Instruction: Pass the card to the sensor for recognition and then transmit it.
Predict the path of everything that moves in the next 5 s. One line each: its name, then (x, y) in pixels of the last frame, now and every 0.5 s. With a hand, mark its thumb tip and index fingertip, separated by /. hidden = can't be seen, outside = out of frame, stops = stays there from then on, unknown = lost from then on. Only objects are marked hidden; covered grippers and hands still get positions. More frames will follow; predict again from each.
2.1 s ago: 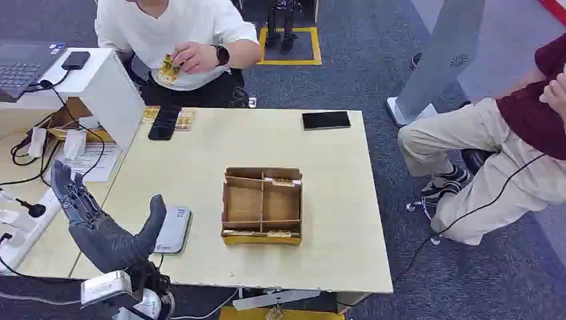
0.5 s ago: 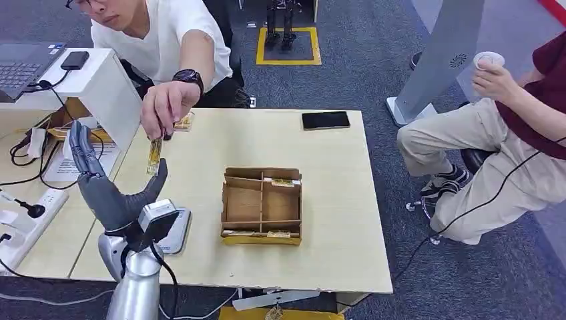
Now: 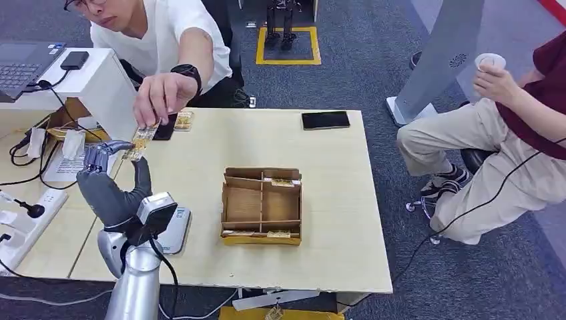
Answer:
gold card: (142, 140) (141, 139) (139, 140) (144, 153) (166, 172) (176, 193) (186, 212) (198, 225) (197, 227) (165, 214) (168, 217)
grey card reader: (170, 230) (170, 230) (170, 230) (170, 230) (170, 230) (170, 230) (170, 230) (174, 229) (192, 227) (199, 226) (198, 227)
white handheld controller: (489, 70) (500, 72) (496, 95) (480, 111) (476, 128) (471, 137) (467, 144) (466, 148) stops
left robot hand: (139, 158)/(133, 146) (129, 153)/(126, 147) (126, 153)/(123, 148) (139, 161)/(140, 156) (157, 180)/(158, 175) (166, 199)/(168, 194) (178, 217)/(178, 211) (192, 229)/(192, 222) (189, 232)/(190, 226) (158, 220)/(157, 214) (160, 222)/(159, 216)
human hand with wristwatch on the left: (141, 126)/(150, 125) (154, 124)/(160, 123) (197, 141)/(203, 147) (196, 143)/(201, 147) (196, 142)/(201, 147) (193, 150)/(198, 154) (182, 164)/(187, 170) (155, 194)/(159, 211) (171, 197)/(176, 211) (175, 197)/(183, 211) (177, 196)/(184, 209)
human hand on the right: (484, 65)/(476, 75) (493, 68)/(485, 77) (490, 91)/(484, 100) (472, 107)/(471, 116) (468, 122)/(466, 131) (465, 129)/(463, 139) (462, 136)/(460, 146) (461, 140)/(460, 150) (461, 140)/(460, 150) (462, 140)/(460, 149) (457, 142)/(457, 151)

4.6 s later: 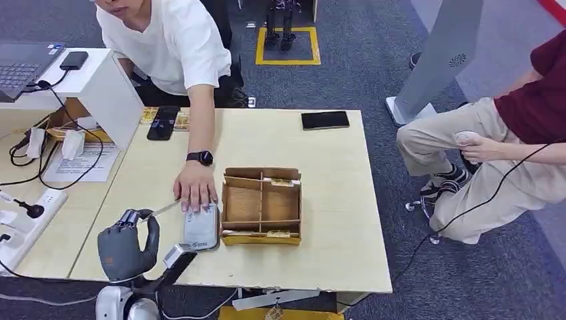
gold card: (159, 211) (170, 218) (180, 225) (194, 230) (204, 236) (207, 240) (203, 235) (181, 216) (161, 183) (174, 164) (201, 161)
white handheld controller: (468, 145) (463, 148) (457, 151) (457, 155) (457, 158) (458, 156) (466, 132) (471, 93) (455, 82) (445, 87) (449, 90)
left robot hand: (151, 217)/(150, 212) (162, 224)/(161, 217) (172, 230)/(172, 223) (186, 236)/(187, 230) (197, 243)/(198, 236) (201, 245)/(202, 239) (199, 240)/(199, 234) (181, 220)/(177, 213) (160, 188)/(155, 181) (169, 170)/(168, 160) (190, 169)/(183, 155)
human hand with wristwatch on the left: (176, 197)/(184, 210) (177, 196)/(184, 209) (179, 195)/(184, 208) (179, 195)/(185, 208) (180, 194)/(185, 208) (181, 192)/(186, 205) (184, 181)/(189, 192) (179, 156)/(184, 167) (168, 132)/(170, 144) (182, 134)/(180, 143) (208, 151)/(209, 160)
human hand on the right: (462, 140)/(460, 149) (456, 142)/(456, 151) (451, 145)/(452, 154) (450, 148)/(450, 157) (451, 150)/(450, 159) (451, 149)/(451, 158) (459, 126)/(457, 135) (465, 88)/(460, 96) (451, 76)/(445, 83) (440, 81)/(435, 88) (449, 82)/(439, 91)

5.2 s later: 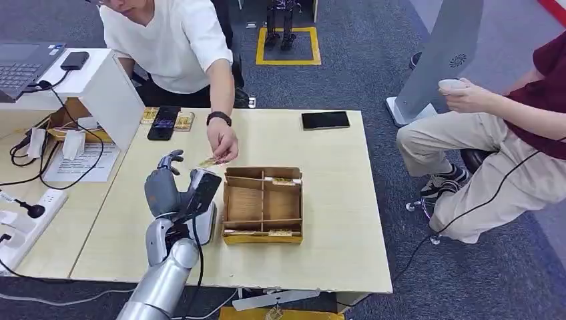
gold card: (213, 161) (188, 118) stops
white handheld controller: (453, 91) (472, 96) (530, 95) (559, 87) (553, 86) (541, 88) (522, 97) (509, 104) (495, 112) (490, 116) (488, 116)
left robot hand: (195, 171)/(181, 152) (198, 179)/(162, 142) (185, 185)/(129, 153) (187, 208)/(124, 163) (199, 223)/(138, 165) (223, 241)/(178, 175) (244, 252)/(226, 195) (247, 255)/(252, 210) (243, 255)/(256, 214) (241, 257)/(256, 216) (240, 260)/(255, 218)
human hand with wristwatch on the left: (216, 154)/(218, 162) (195, 112)/(195, 116) (194, 111)/(195, 116) (179, 118)/(187, 126) (195, 132)/(202, 141) (214, 159)/(231, 162) (223, 177)/(246, 174) stops
human hand on the right: (458, 80)/(441, 91) (483, 85)/(462, 97) (547, 88)/(518, 96) (562, 78)/(549, 88) (555, 70)/(543, 86) (539, 71)/(529, 86) (518, 81)/(510, 92) (501, 92)/(497, 102) (486, 101)/(486, 109) (479, 105)/(483, 114) (478, 106)/(483, 115)

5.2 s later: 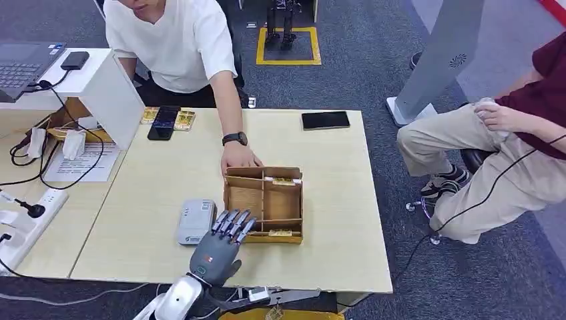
white handheld controller: (487, 116) (490, 110) (491, 111) (496, 109) (501, 108) (508, 106) (528, 99) (544, 90) (537, 90) (522, 96) (510, 102)
left robot hand: (240, 261)/(254, 219) (242, 256)/(251, 222) (238, 246)/(242, 231) (238, 246)/(241, 236) (225, 239)/(203, 215) (210, 232)/(165, 194) (207, 235)/(172, 197) (212, 236)/(164, 193) (240, 249)/(188, 197) (263, 267)/(234, 217) (264, 268)/(252, 223)
human hand with wristwatch on the left: (224, 179)/(244, 175) (224, 178)/(243, 175) (224, 175)/(241, 176) (225, 176)/(241, 177) (225, 176)/(240, 178) (222, 178)/(238, 179) (214, 187)/(236, 184) (221, 190)/(241, 188) (225, 187)/(243, 184) (225, 181)/(241, 180) (225, 181)/(241, 180)
human hand on the right: (478, 107)/(483, 116) (482, 103)/(484, 112) (482, 105)/(484, 113) (488, 102)/(487, 112) (493, 100)/(490, 110) (501, 99)/(496, 107) (524, 93)/(515, 100) (539, 82)/(530, 91) (533, 80)/(524, 89) (518, 86)/(511, 93) (503, 93)/(499, 100)

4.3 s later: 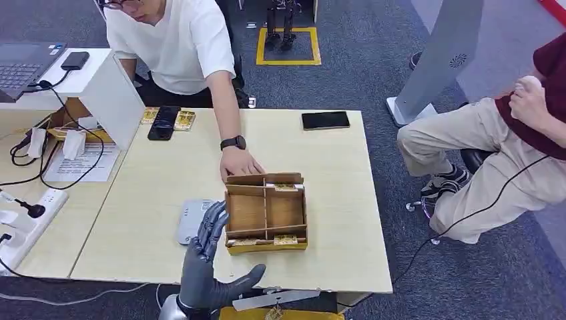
white handheld controller: (527, 93) (515, 100) (503, 106) (494, 112) (490, 117) (486, 122) (487, 120) (491, 116) (487, 118) (485, 122) (482, 124)
left robot hand: (263, 266)/(226, 214) (263, 267)/(245, 220) (264, 269)/(263, 227) (261, 267)/(269, 228) (252, 261)/(258, 220) (243, 255)/(246, 212) (240, 255)/(243, 212) (246, 259)/(252, 217) (249, 258)/(250, 215) (243, 250)/(245, 230) (241, 242)/(244, 232)
human hand on the right: (524, 83)/(516, 90) (509, 90)/(504, 97) (495, 97)/(492, 104) (484, 103)/(485, 111) (479, 108)/(483, 116) (474, 114)/(481, 121) (476, 111)/(480, 119) (481, 108)/(485, 116) (478, 110)/(481, 118) (474, 115)/(478, 123) (471, 118)/(476, 124)

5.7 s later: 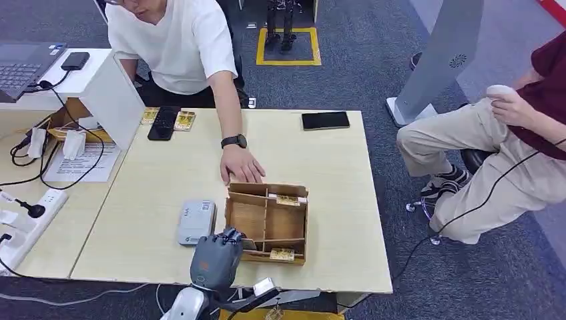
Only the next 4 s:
gold card: (245, 243) (247, 226) (230, 198) (217, 171) (213, 156) (206, 150) (199, 142) (192, 131) (185, 121)
white handheld controller: (501, 99) (518, 84) (491, 74) (464, 71) (445, 79) (443, 83) (469, 82) (509, 82) (548, 82)
left robot hand: (240, 244)/(241, 235) (233, 226)/(235, 218) (216, 200)/(213, 191) (204, 175)/(196, 166) (200, 160)/(192, 151) (194, 155)/(186, 146) (186, 160)/(167, 149) (176, 168)/(137, 155) (166, 177)/(108, 161)
human hand with wristwatch on the left: (226, 183)/(244, 184) (226, 183)/(244, 184) (223, 163)/(238, 179) (220, 148)/(231, 176) (223, 150)/(222, 170) (219, 153)/(214, 165) (209, 144)/(205, 157) (198, 130)/(194, 145) (187, 117)/(183, 132)
human hand on the right: (491, 95)/(492, 104) (533, 74)/(506, 80) (503, 63)/(478, 71) (474, 59)/(451, 69) (455, 66)/(432, 79) (452, 69)/(430, 83) (476, 70)/(456, 83) (511, 72)/(496, 85) (547, 75)/(536, 87)

